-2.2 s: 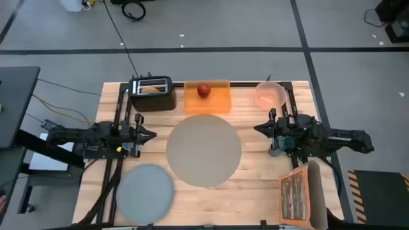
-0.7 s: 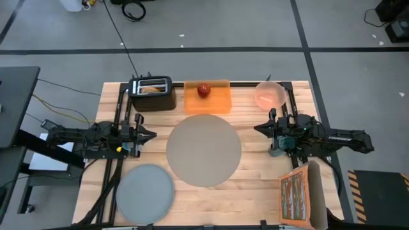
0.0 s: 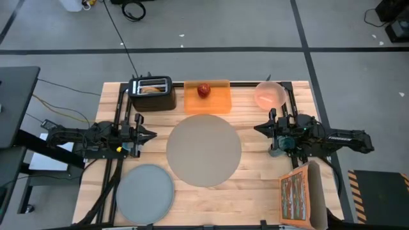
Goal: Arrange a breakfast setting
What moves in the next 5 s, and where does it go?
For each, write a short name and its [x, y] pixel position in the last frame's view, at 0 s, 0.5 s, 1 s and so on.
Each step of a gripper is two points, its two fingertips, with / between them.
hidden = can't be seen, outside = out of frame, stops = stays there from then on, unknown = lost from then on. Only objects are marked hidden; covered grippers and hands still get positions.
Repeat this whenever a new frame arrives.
translucent pink bowl: [270, 96] [270, 96] [270, 96] [270, 96] [270, 96] [270, 96] [269, 94] [245, 101] [224, 113] [216, 123] [207, 134]
robot's right gripper: [254, 128]/[254, 127] [254, 127]/[254, 126] [255, 109]/[255, 108] [253, 100]/[258, 97] [255, 103]/[262, 100] [256, 105]/[261, 102] [257, 103]/[257, 103] [237, 107]/[237, 106] [219, 149]/[218, 149] [214, 155]/[213, 154] [216, 151]/[216, 151]

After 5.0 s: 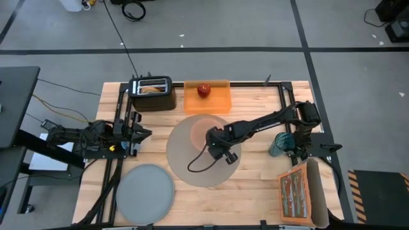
blue-gray plate: [145, 194] [145, 194] [145, 194] [145, 194] [145, 194] [145, 194] [146, 194] [148, 192] [152, 189] [165, 183] [178, 177]
robot's left gripper: [152, 132]/[152, 134] [152, 132]/[152, 133] [159, 140]/[158, 142] [173, 177]/[173, 177] [157, 217]/[157, 218] [160, 218]/[162, 228] [162, 220]/[164, 228] [160, 214]/[162, 221] [162, 216]/[162, 216] [165, 212]/[165, 213] [177, 203]/[177, 203]
robot's right gripper: [216, 151]/[216, 151] [215, 152]/[214, 150] [214, 150]/[211, 143] [217, 151]/[215, 143] [216, 167]/[214, 158] [222, 189]/[219, 180] [224, 189]/[222, 180] [223, 188]/[222, 179] [224, 189]/[222, 180] [227, 186]/[225, 178] [231, 178]/[229, 170]

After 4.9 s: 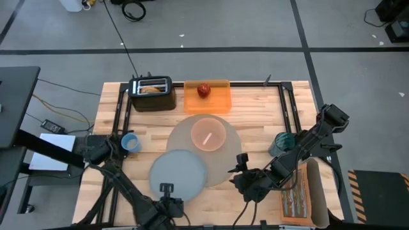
blue-gray plate: [178, 177] [180, 175] [183, 173] stops
bagel half: [151, 92] [151, 92] [151, 92] [151, 92] [151, 92] [151, 92] [151, 92] [152, 91] [154, 90] [162, 88] [173, 151]
robot's left gripper: [174, 204]/[174, 204] [179, 199]/[179, 200] [176, 193]/[175, 200] [176, 141]/[178, 146] [154, 87]/[156, 92] [146, 81]/[147, 86] [146, 86]/[147, 89] [148, 88]/[148, 92] [149, 85]/[149, 86] [155, 85]/[156, 86] [170, 143]/[169, 144]
robot's right gripper: [230, 180]/[229, 172] [233, 180]/[232, 172] [228, 161]/[227, 151] [215, 129]/[217, 120] [216, 138]/[216, 129] [219, 151]/[218, 142] [221, 154]/[220, 145] [221, 153]/[220, 144] [222, 146]/[221, 137] [221, 140]/[221, 131] [222, 146]/[221, 137]

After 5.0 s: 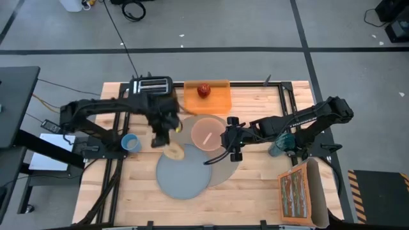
bagel half: [173, 151] [182, 168] [181, 174] stops
red apple: [204, 90] [204, 90] [204, 90] [204, 90] [204, 90] [204, 90] [204, 90] [204, 89] [202, 91] [191, 106] [183, 119]
robot's left gripper: [170, 143]/[169, 144] [178, 162]/[177, 163] [177, 167]/[177, 168] [172, 155]/[171, 160] [187, 132]/[186, 138] [184, 112]/[185, 118] [182, 106]/[183, 112] [181, 103]/[183, 109] [180, 104]/[181, 110] [171, 102]/[172, 108] [169, 109]/[170, 115]
robot's right gripper: [222, 146]/[221, 137] [219, 153]/[218, 143] [216, 153]/[215, 143] [209, 121]/[212, 111] [203, 93]/[206, 85] [202, 90]/[204, 83] [202, 90]/[203, 85] [202, 86]/[202, 85] [201, 83]/[201, 82] [189, 101]/[189, 100] [181, 118]/[181, 118]

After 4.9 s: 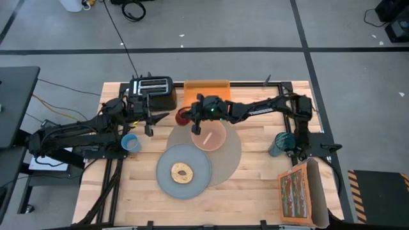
red apple: [183, 118] [183, 125] stops
robot's left gripper: [169, 107]/[170, 113] [170, 110]/[170, 116] [170, 111]/[171, 118] [171, 113]/[171, 119] [173, 118]/[173, 125] [187, 123]/[186, 130] [192, 126]/[191, 132] stops
robot's right gripper: [182, 115]/[182, 114] [180, 122]/[181, 122] [180, 124]/[181, 121] [181, 123]/[182, 117] [222, 131]/[222, 125] [263, 144]/[264, 137] [278, 161]/[278, 154] [287, 155]/[287, 148] [289, 158]/[289, 148] [290, 157]/[289, 148] [283, 151]/[282, 142]

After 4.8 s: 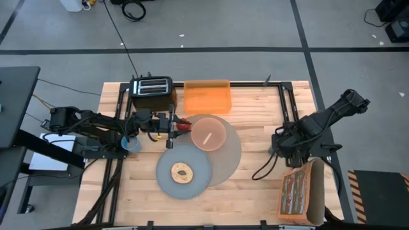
translucent teal glass: [281, 144] [281, 144] [279, 143] [274, 134] [264, 112] [259, 97] [258, 95] stops
robot's right gripper: [286, 155]/[285, 145] [283, 153]/[286, 144] [275, 152]/[278, 147] [274, 142]/[274, 142] [259, 115]/[260, 114] [257, 101]/[258, 101] [258, 98]/[258, 97] [257, 100]/[258, 96] [256, 94]/[259, 87] [269, 86]/[275, 86] [265, 87]/[272, 89]

